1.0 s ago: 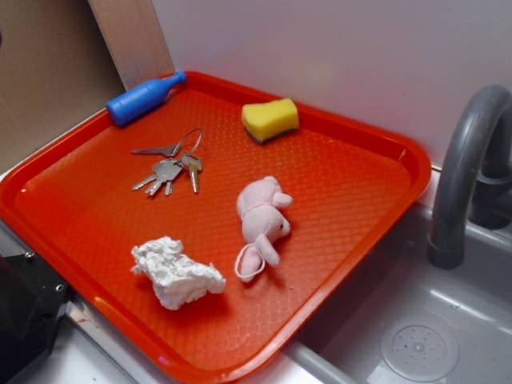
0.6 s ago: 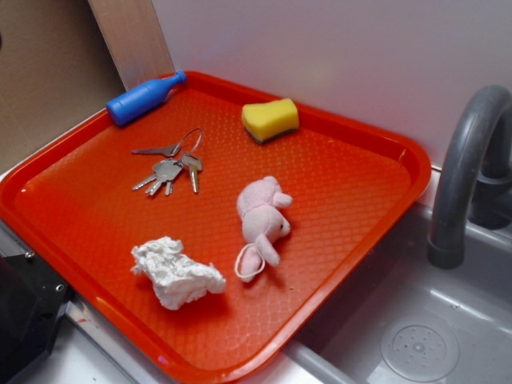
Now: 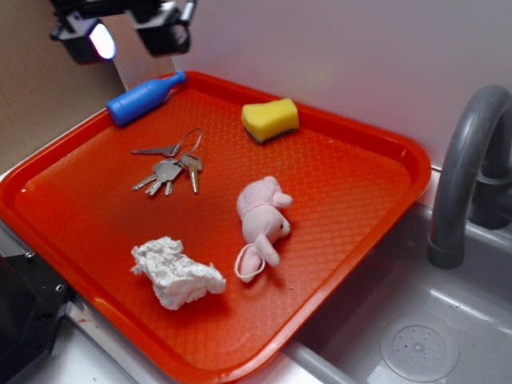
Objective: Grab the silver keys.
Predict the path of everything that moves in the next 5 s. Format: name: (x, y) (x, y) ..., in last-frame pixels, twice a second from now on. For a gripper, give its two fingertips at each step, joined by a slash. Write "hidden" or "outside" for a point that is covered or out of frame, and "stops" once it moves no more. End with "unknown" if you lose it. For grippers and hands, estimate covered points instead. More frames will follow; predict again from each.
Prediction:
silver keys on a ring: (170, 165) (170, 165) (170, 165) (172, 169) (170, 173) (167, 178) (167, 178) (167, 178) (167, 178) (165, 178) (152, 182)
robot's right gripper: (102, 60)/(158, 54) (156, 97)/(210, 80) (169, 140)/(220, 132) (192, 148)/(219, 146) (198, 147)/(212, 147) (176, 98)/(207, 99) (170, 107)/(217, 112) (176, 138)/(222, 152) (181, 154)/(225, 172) (180, 154)/(223, 172) (184, 162)/(205, 171)

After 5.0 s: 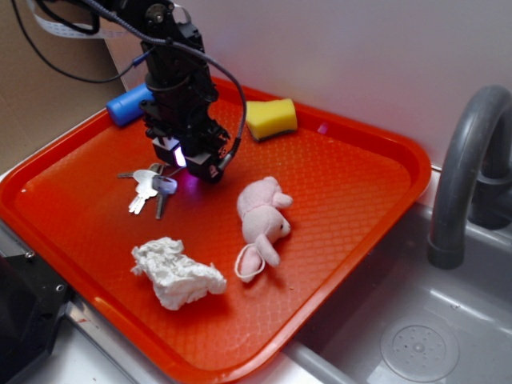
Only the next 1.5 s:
silver keys on a ring: (152, 182) (144, 178) (139, 146) (129, 66)
robot's right gripper: (184, 162)/(205, 171) (178, 165)/(189, 170) (161, 129)/(172, 134) (122, 21)/(132, 22)

